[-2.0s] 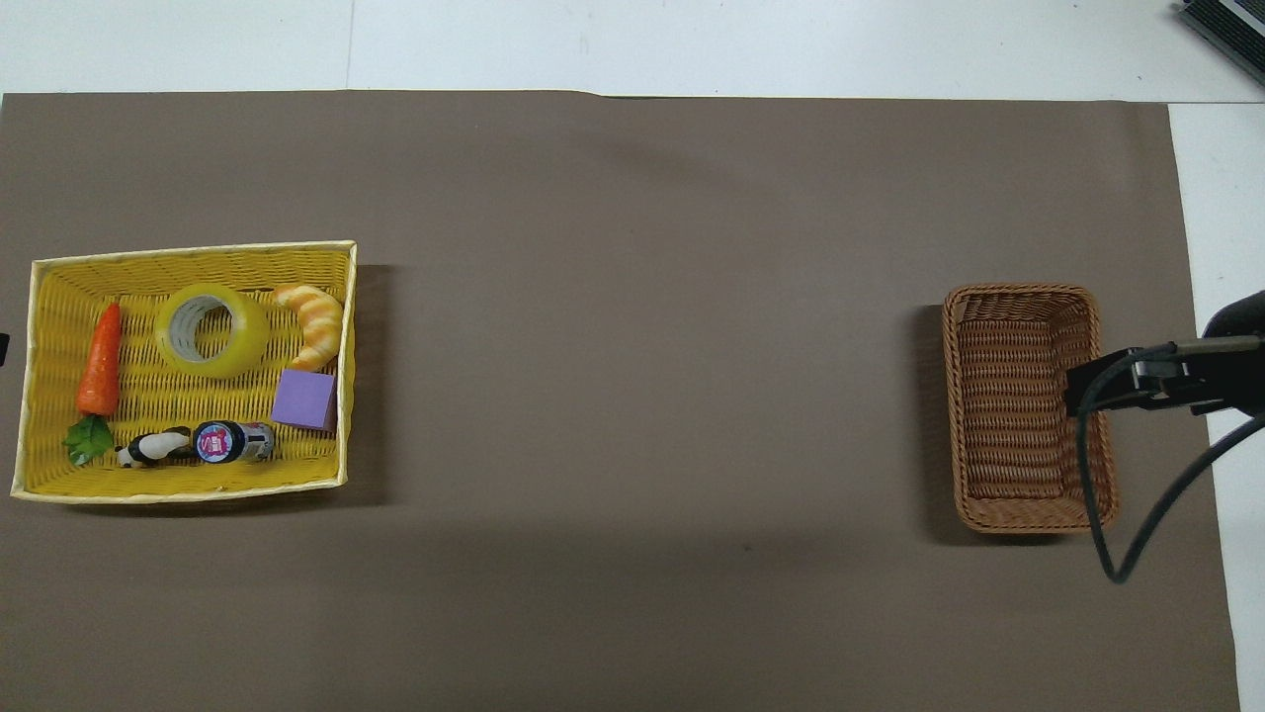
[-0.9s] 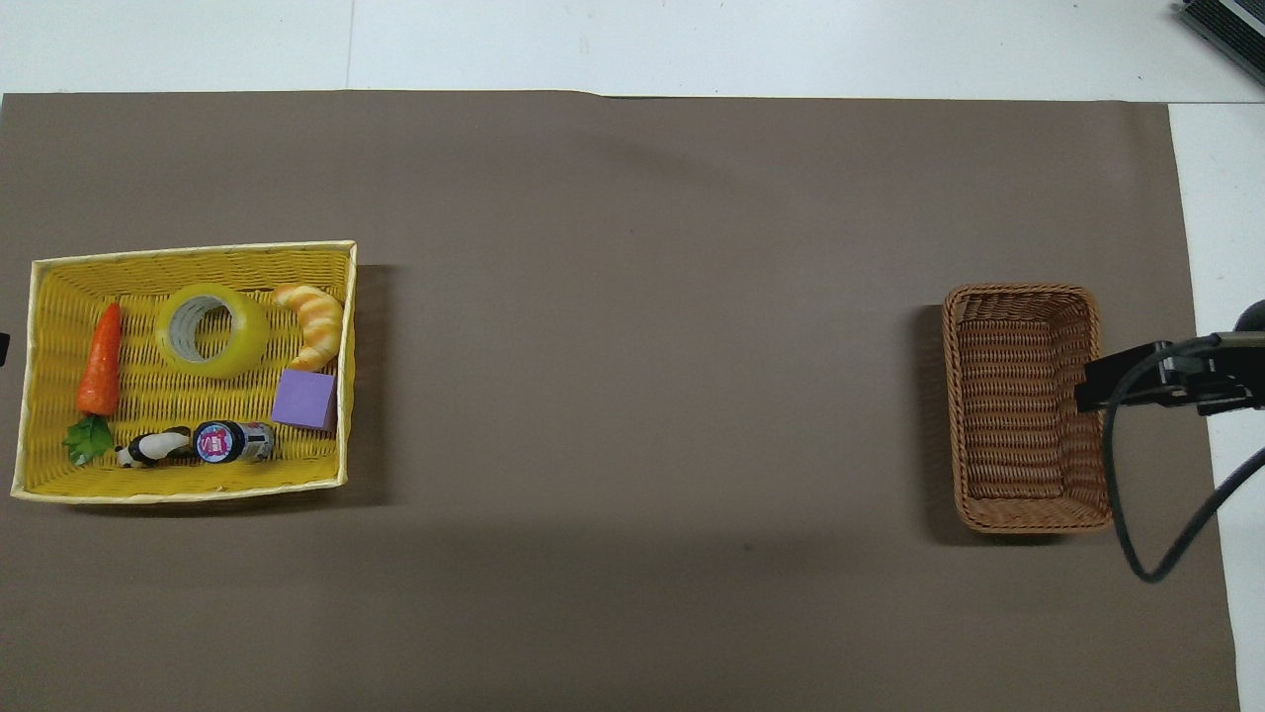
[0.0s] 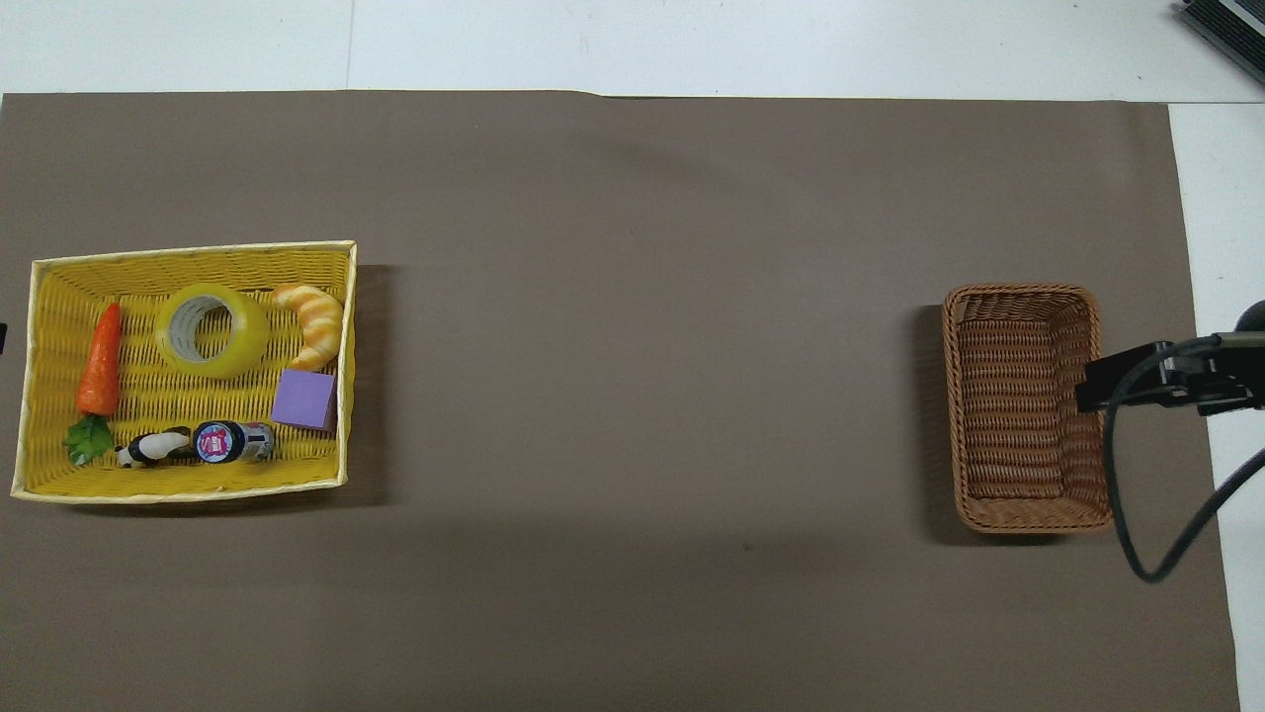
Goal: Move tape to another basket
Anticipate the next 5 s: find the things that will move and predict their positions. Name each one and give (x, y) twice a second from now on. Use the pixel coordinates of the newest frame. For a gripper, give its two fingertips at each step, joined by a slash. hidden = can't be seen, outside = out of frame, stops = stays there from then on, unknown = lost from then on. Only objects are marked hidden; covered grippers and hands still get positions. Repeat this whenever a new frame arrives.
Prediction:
yellow tape roll: (212, 330) (212, 330) (212, 330) (212, 330) (212, 330) (212, 330) (212, 330) (210, 329) (202, 316) (257, 293) (407, 292)
robot's left gripper: outside (0, 317)/outside (78, 309)/outside (163, 319)/(82, 313) (180, 317)/(106, 314) (202, 332)/(132, 329) (199, 339)/(137, 338) (185, 335)/(169, 335) (164, 313)/(146, 312) (226, 286)/(209, 285) (391, 285)/(375, 286)
robot's right gripper: (1200, 401)/(1086, 397) (1200, 401)/(1086, 397) (1200, 401)/(1086, 397) (1200, 401)/(1086, 397) (1199, 401)/(1085, 397) (1197, 401)/(1084, 397) (1197, 401)/(1084, 397) (1197, 401)/(1084, 397) (1197, 401)/(1084, 397) (1180, 396)/(1068, 394) (1024, 388)/(935, 387)

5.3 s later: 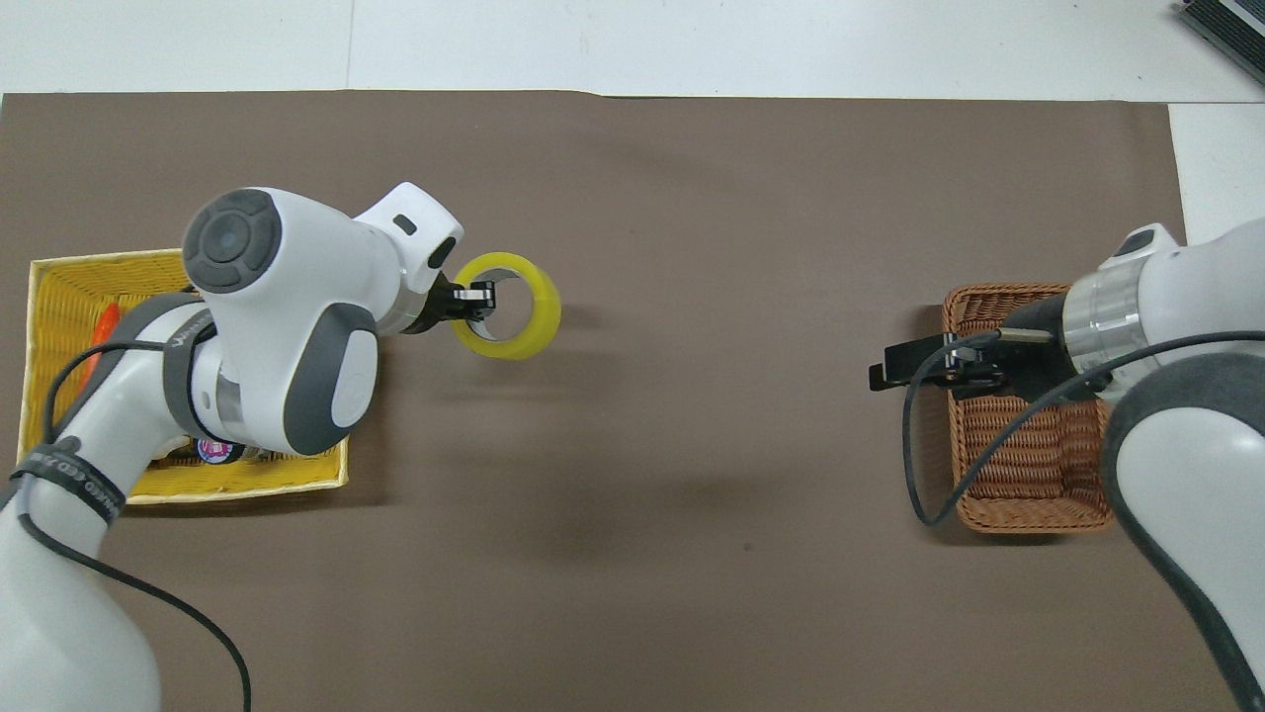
yellow tape roll: (504, 307) (626, 336) (656, 347) (666, 353) (671, 356) (675, 357) (675, 355) (684, 349) (711, 334) (787, 338) (914, 359)
robot's left gripper: (478, 308)/(461, 310) (603, 342)/(586, 344) (637, 353)/(620, 356) (645, 356)/(628, 360) (645, 358)/(628, 362) (653, 361)/(636, 364) (655, 353)/(624, 360) (661, 330)/(591, 346) (524, 320)/(442, 328) (339, 281)/(244, 277) (99, 297)/outside
robot's right gripper: (954, 387)/(877, 378) (816, 376)/(757, 355) (752, 368)/(701, 348) (721, 365)/(672, 346) (708, 361)/(674, 350) (687, 363)/(676, 360) (689, 361)/(681, 359) (691, 356)/(691, 356) (715, 339)/(715, 339) (790, 341)/(790, 341) (923, 362)/(923, 362)

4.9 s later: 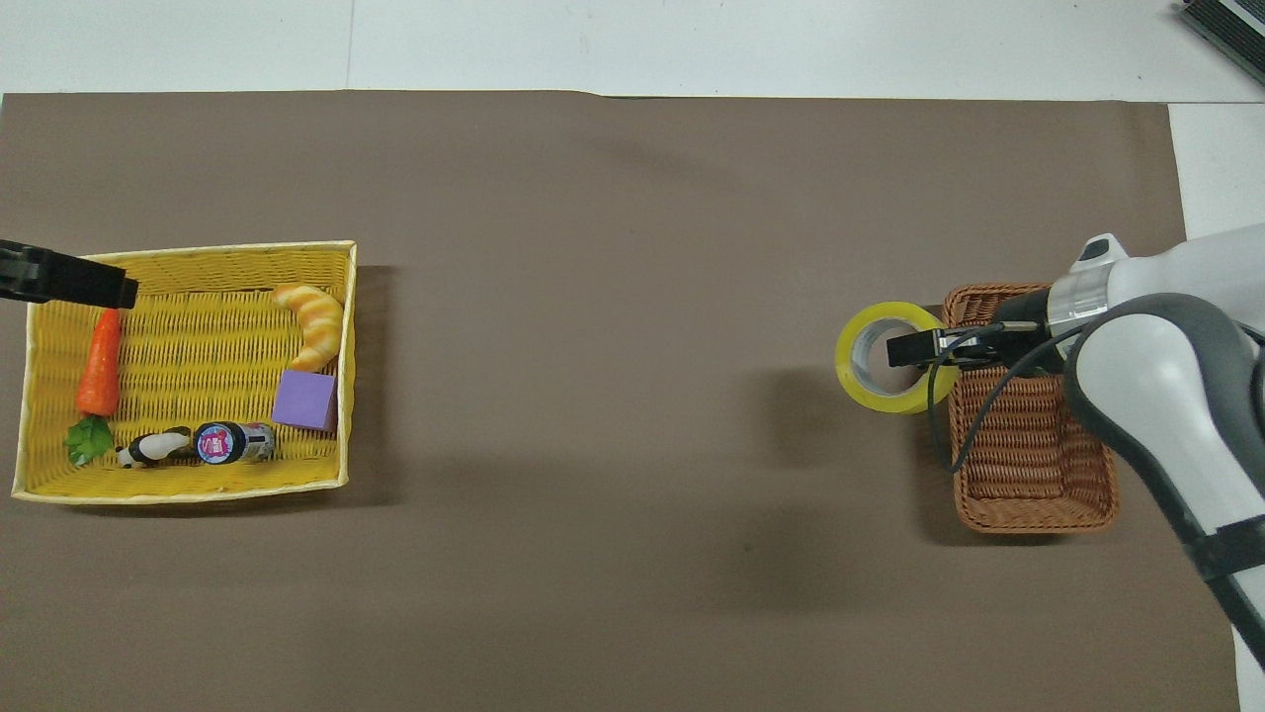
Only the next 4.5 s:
yellow tape roll: (895, 358) (992, 369) (1037, 390) (1040, 407) (1043, 410) (1056, 407) stops
robot's left gripper: (123, 291)/(6, 275) (82, 317)/outside (68, 329)/outside stops
robot's right gripper: (902, 361)/(902, 361) (1011, 370)/(1011, 370) (1056, 386)/(1056, 386) (1060, 408)/(1057, 408) (1102, 395)/(1040, 408) (1141, 360)/(1058, 373) (1161, 332)/(1063, 333) (1187, 333)/(1080, 330) (1206, 340)/(1095, 337) (1200, 341)/(1088, 339)

